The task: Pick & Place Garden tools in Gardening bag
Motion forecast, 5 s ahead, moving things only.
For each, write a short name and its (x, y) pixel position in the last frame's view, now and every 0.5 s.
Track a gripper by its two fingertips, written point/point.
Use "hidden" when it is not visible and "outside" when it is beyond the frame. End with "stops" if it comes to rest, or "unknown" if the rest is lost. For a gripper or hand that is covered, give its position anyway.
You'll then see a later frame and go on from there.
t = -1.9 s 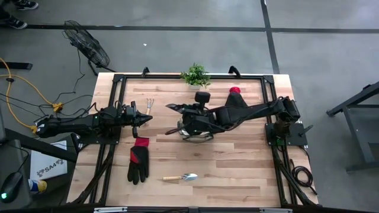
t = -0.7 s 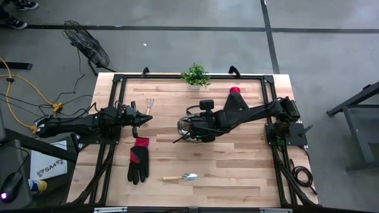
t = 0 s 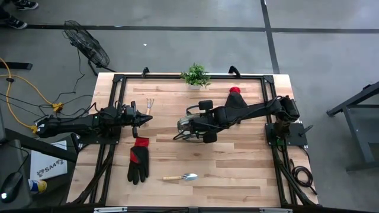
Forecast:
robot's right gripper: (203, 120)/(203, 119) (204, 120)/(204, 119) (203, 122)/(203, 121) (202, 122)/(202, 121) (202, 124)/(202, 123) (201, 126)/(201, 124) (201, 128)/(201, 125) (201, 128)/(201, 123) (201, 123)/(201, 117) (201, 119)/(203, 113) (204, 112)/(206, 106)

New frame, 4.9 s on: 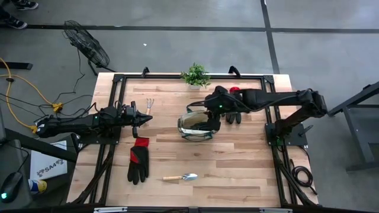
robot's left gripper: (152, 117)/(152, 118) (152, 117)/(152, 118) (152, 117)/(152, 118) (151, 112)/(151, 112) (144, 109)/(146, 110) (143, 109)/(148, 112) stops
robot's right gripper: (204, 113)/(205, 107) (207, 110)/(208, 104) (207, 110)/(208, 103) (211, 104)/(213, 98) (218, 102)/(220, 96) stops

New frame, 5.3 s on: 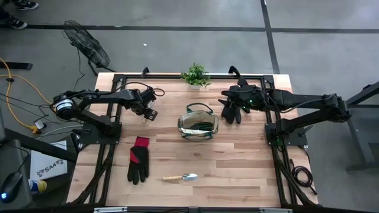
robot's right gripper: (218, 100)/(220, 94) (218, 110)/(220, 104) (229, 112)/(230, 107) (231, 119)/(231, 114) (231, 123)/(231, 119) (233, 125)/(232, 120) (234, 123)/(235, 118) stops

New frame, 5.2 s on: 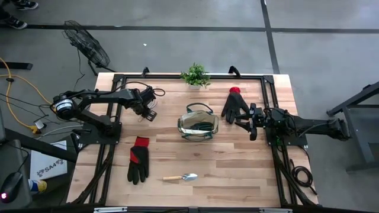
small wooden-handled hand rake: (147, 111) (148, 111) (150, 109) (157, 104) (163, 100) (169, 101) (179, 105) (190, 109) (196, 113) (199, 118) (199, 121)
robot's left gripper: (145, 114)/(147, 115) (145, 113)/(147, 115) (147, 111)/(149, 112) (156, 106)/(157, 107) (162, 104)/(162, 106) (166, 100)/(166, 102) (174, 104)/(175, 107) (186, 109)/(186, 112) (193, 114)/(193, 117) (195, 117)/(195, 120) (194, 119)/(194, 121)

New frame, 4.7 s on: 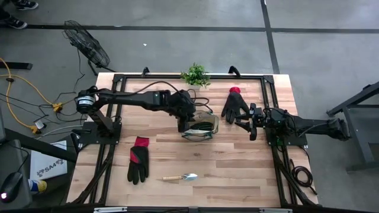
dark-handled pruning shears: (201, 126) (201, 126) (200, 125) (199, 125) (197, 124) (194, 123) stops
beige and green gardening bag: (198, 124) (198, 124) (197, 123) (196, 122) (193, 121) (190, 120) stops
small wooden-handled hand rake: (200, 120) (198, 122) (197, 123) (195, 122) (192, 122) (189, 121) stops
robot's left gripper: (195, 117)/(195, 120) (192, 120)/(193, 123) (191, 122)/(191, 124) (191, 122)/(190, 124) (188, 121)/(187, 123) (186, 118)/(186, 120) (186, 117)/(186, 120) (186, 119)/(186, 121) (186, 116)/(186, 120) (186, 115)/(186, 119) (185, 110)/(185, 115)

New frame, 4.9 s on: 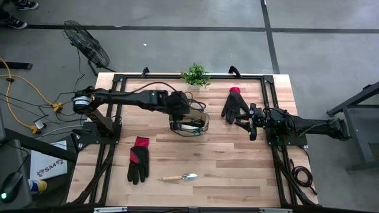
robot's left gripper: (186, 111)/(186, 115) (176, 113)/(176, 117) (166, 132)/(164, 137) (165, 145)/(163, 150) (164, 157)/(163, 162) (168, 162)/(167, 170) (170, 173)/(168, 182) (174, 178)/(172, 187) (176, 177)/(174, 185) (175, 177)/(173, 186) (176, 172)/(175, 181)

